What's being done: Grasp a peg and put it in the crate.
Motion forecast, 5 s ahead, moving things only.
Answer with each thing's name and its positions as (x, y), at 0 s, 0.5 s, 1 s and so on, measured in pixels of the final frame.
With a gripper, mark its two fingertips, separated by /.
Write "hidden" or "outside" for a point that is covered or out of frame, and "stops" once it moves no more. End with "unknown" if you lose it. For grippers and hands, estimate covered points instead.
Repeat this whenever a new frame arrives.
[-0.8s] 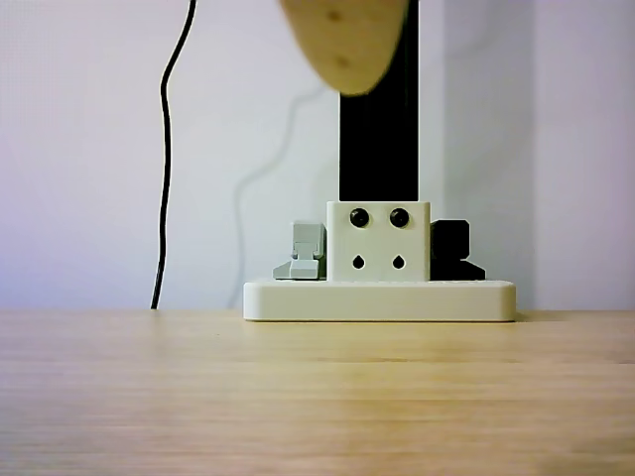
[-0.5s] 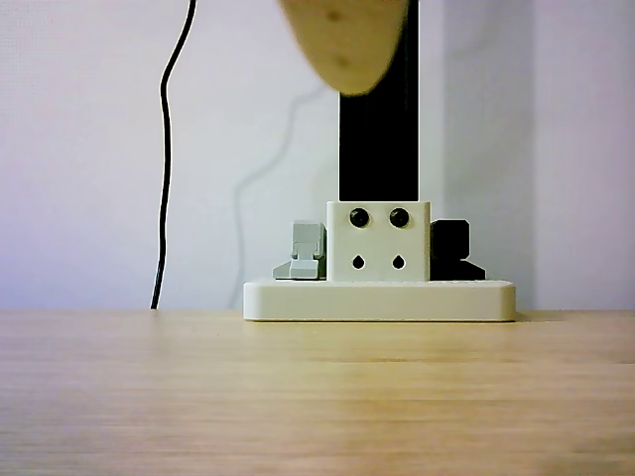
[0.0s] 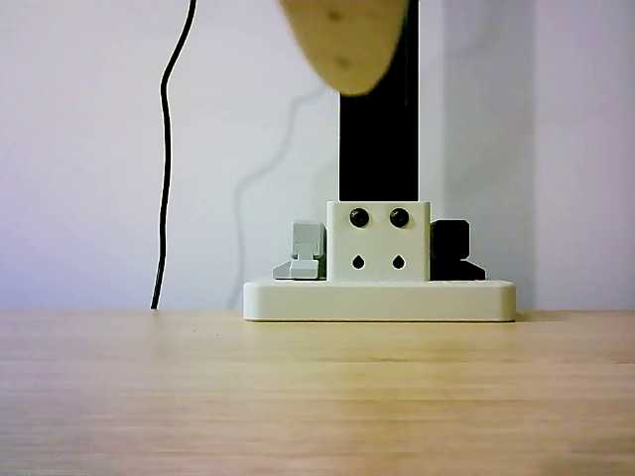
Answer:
blue clothes peg: hidden hidden hidden hidden (336, 430) (336, 430) (371, 430) (384, 420) (387, 341) (374, 77) (360, 147)
white robot gripper: (354, 85)/(354, 92) (354, 85)/(354, 92) (371, 200)/(374, 208) (377, 275)/(393, 288) (377, 324)/(410, 344) (288, 329)/(414, 357) (264, 394)/(422, 411) (306, 418)/(432, 426) (347, 358)/(432, 361) (345, 92)/(399, 101) (326, 128)/(397, 142)

